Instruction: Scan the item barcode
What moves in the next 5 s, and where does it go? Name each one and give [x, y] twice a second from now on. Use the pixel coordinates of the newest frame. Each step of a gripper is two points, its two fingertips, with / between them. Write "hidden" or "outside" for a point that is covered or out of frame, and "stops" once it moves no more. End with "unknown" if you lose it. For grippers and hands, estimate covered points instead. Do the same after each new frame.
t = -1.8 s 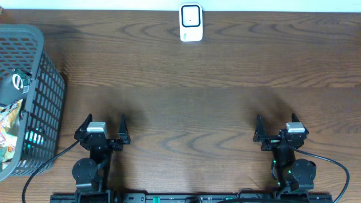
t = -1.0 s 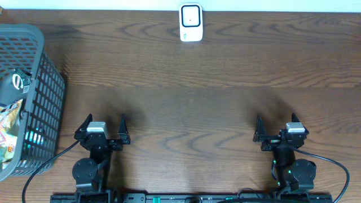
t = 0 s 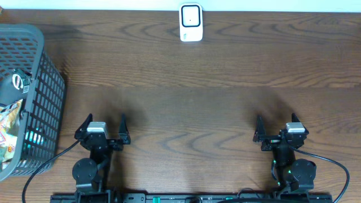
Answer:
yellow and white snack bag: [7, 129] [7, 129] [7, 129] [7, 129] [7, 129] [7, 129] [7, 129] [7, 125] [13, 107] [36, 54] [95, 39]
robot's left gripper: [92, 114]/[122, 115] [99, 105]/[134, 118] [90, 71]/[126, 84] [50, 17]/[89, 20] outside outside/[10, 102] outside/[24, 114] [4, 129]/[16, 125] outside outside [118, 30]/[118, 29]

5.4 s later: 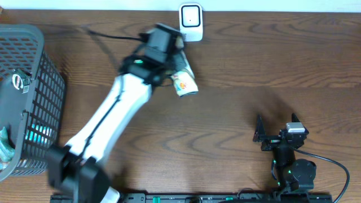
yellow and white snack bag: [183, 70] [200, 81] stops
robot's left gripper: [172, 60]/[173, 59] [197, 72]/[207, 70] [157, 46]/[176, 42] [32, 26]/[52, 9] outside outside/[8, 121] outside/[11, 134] outside/[8, 137] [4, 146]/[5, 145] outside [72, 23]/[73, 22]

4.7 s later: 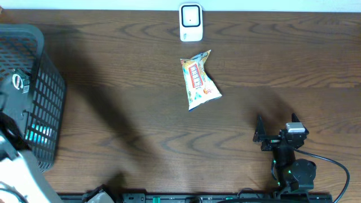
yellow and white snack bag: [200, 81] [200, 81] [201, 81] [209, 81] [221, 83] stops
light teal wipes pouch: hidden hidden [168, 60] [184, 74] [184, 72] [183, 78] stops
robot's left gripper: outside [127, 29]/[128, 28] [168, 59]/[169, 59] [196, 71]/[197, 71] [185, 67]/[186, 67] [176, 69]/[185, 68] [172, 62]/[185, 61] outside/[18, 29] outside [0, 167]/[11, 142] [10, 169]/[19, 144]

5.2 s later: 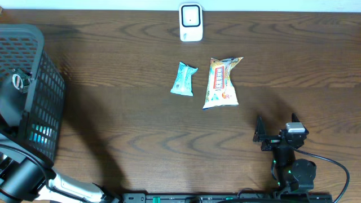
small orange packet: hidden hidden hidden hidden [160, 54] [166, 73] [170, 80] stops
robot's left gripper: [14, 170]/[23, 145] [22, 159]/[22, 157] outside [28, 19]/[28, 18] [153, 42]/[155, 42] [165, 71]/[171, 72] [160, 67]/[171, 68] [48, 33]/[70, 25] outside [15, 128]/[30, 104] [33, 135]/[45, 119]

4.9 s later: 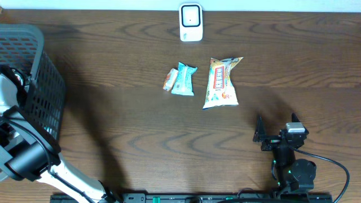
small teal tissue pack: [37, 134] hidden [35, 126] [16, 65] [87, 43] [150, 64] [155, 81] [157, 84] stops
robot's left gripper: [31, 134]/[44, 116] [40, 135]/[47, 127] [36, 126]/[37, 125] outside [104, 34]/[105, 34] [152, 68]/[154, 68] [149, 78]/[159, 81] [126, 52]/[139, 52] outside outside [1, 88]/[15, 72]

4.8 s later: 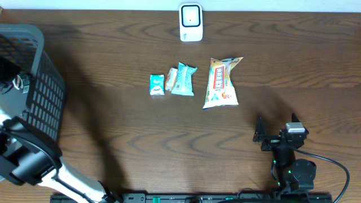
dark green packet: [21, 81] [21, 81] [21, 81] [21, 81] [21, 81] [21, 84] [20, 86] [20, 88] stops
robot's left gripper: outside/[13, 73] outside/[15, 70] [3, 84]/[20, 72] [11, 82]/[30, 73] [10, 86]/[29, 76] [12, 86]/[31, 77] [8, 89]/[24, 81] [12, 92]/[27, 82] [9, 101]/[22, 90] [16, 95]/[28, 83] [11, 101]/[24, 90]

